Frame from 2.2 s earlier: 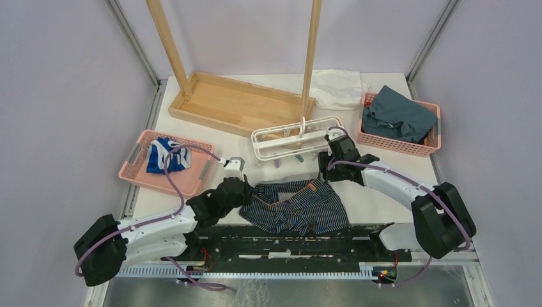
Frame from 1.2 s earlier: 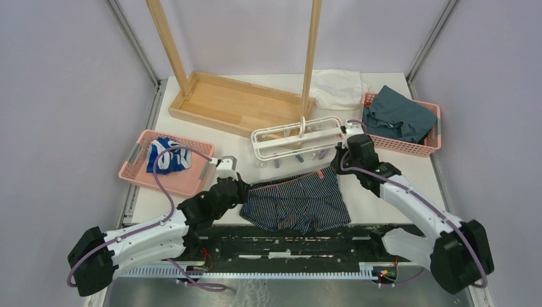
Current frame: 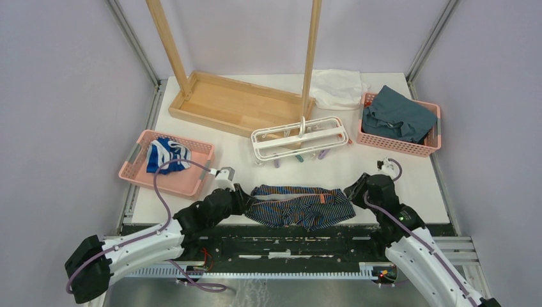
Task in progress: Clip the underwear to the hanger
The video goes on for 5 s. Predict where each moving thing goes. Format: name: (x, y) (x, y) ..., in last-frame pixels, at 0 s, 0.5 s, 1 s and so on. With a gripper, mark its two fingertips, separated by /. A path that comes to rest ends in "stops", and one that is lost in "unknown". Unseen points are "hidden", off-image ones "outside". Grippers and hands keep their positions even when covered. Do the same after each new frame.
robot's right gripper: (345, 190)/(350, 192) (335, 187)/(345, 189) (323, 187)/(334, 188) (327, 189)/(330, 189) (327, 184)/(335, 184) (322, 192)/(331, 193) (329, 183)/(329, 183) (326, 189)/(334, 189) (323, 192)/(331, 193) (323, 193)/(334, 193) (327, 194)/(328, 194)

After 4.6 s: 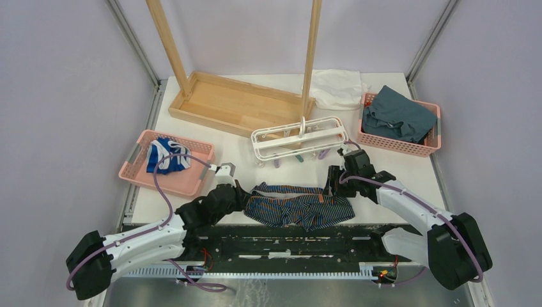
robot's left gripper: (249, 194)/(249, 194) (249, 194)/(249, 194) (246, 185)/(246, 185) (247, 198)/(247, 198) (247, 198)/(253, 197) (253, 192)/(262, 193) (258, 203)/(268, 207) (260, 198)/(269, 201) (265, 195)/(267, 196) (265, 195)/(265, 195) (258, 196)/(258, 196)
robot's right gripper: (323, 193)/(334, 193) (327, 193)/(327, 193) (336, 169)/(336, 169) (343, 183)/(343, 183) (340, 198)/(346, 201) (343, 185)/(355, 189) (339, 186)/(352, 190) (339, 185)/(353, 189) (339, 184)/(353, 188) (339, 186)/(351, 189) (337, 187)/(347, 190)

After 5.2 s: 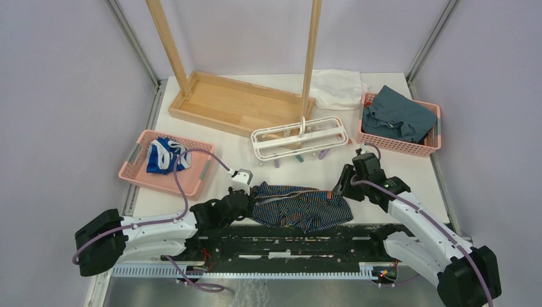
robot's right gripper: (334, 190)/(342, 193) (334, 195)/(341, 198) (330, 187)/(338, 190) (335, 188)/(345, 191) (336, 194)/(343, 195) (334, 199)/(340, 200) (336, 200)/(336, 200) (343, 198)/(343, 198) (344, 186)/(344, 186) (342, 206)/(345, 207) (341, 197)/(346, 199)

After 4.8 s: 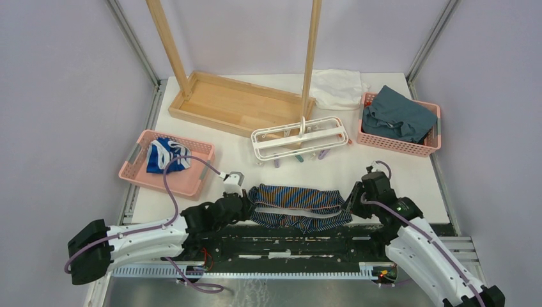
white clip hanger: (300, 139) (300, 139) (300, 139) (300, 139) (300, 139) (300, 139) (300, 139) (301, 140) (303, 142) (307, 137) (311, 134)
robot's left gripper: (254, 204)/(255, 205) (253, 200)/(256, 201) (245, 196)/(256, 197) (237, 168)/(251, 168) (234, 168)/(248, 168) (234, 170)/(247, 171) (234, 170)/(247, 171) (234, 171)/(247, 172) (235, 171)/(248, 174) (243, 164)/(257, 173) (261, 158)/(273, 173)
robot's right gripper: (341, 207)/(346, 209) (338, 192)/(345, 194) (336, 179)/(346, 181) (333, 176)/(343, 176) (283, 169)/(291, 160) (271, 162)/(272, 149) (268, 169)/(267, 157) (266, 162)/(265, 158) (266, 160)/(266, 157) (272, 151)/(271, 148) (278, 150)/(278, 148)

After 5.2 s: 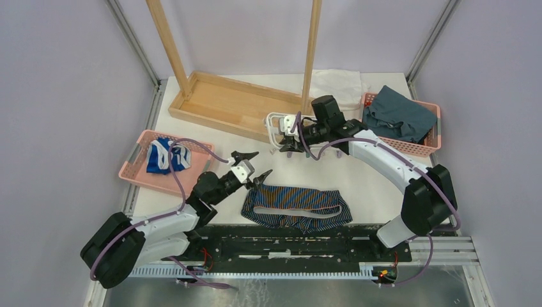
white clip hanger: (313, 133) (316, 136) (318, 137) (320, 138) stops
robot's left gripper: (260, 153)/(272, 169) (265, 153)/(276, 171) (277, 153)/(285, 171) (283, 154)/(289, 173) (284, 158)/(289, 175) (285, 160)/(289, 177) (285, 160)/(289, 177) (285, 157)/(289, 175) (280, 153)/(286, 171) (276, 152)/(282, 170) (285, 152)/(288, 171)
robot's right gripper: (279, 148)/(279, 146) (283, 152)/(283, 149) (290, 153)/(289, 150) (291, 155)/(290, 152) stops

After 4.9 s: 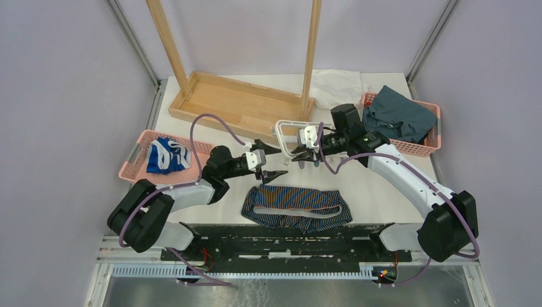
robot's left gripper: (284, 152)/(288, 171) (290, 155)/(291, 173) (291, 156)/(292, 172) (288, 152)/(291, 169) (285, 151)/(288, 168) (281, 155)/(285, 171) (280, 158)/(284, 173) (281, 161)/(284, 176) stops

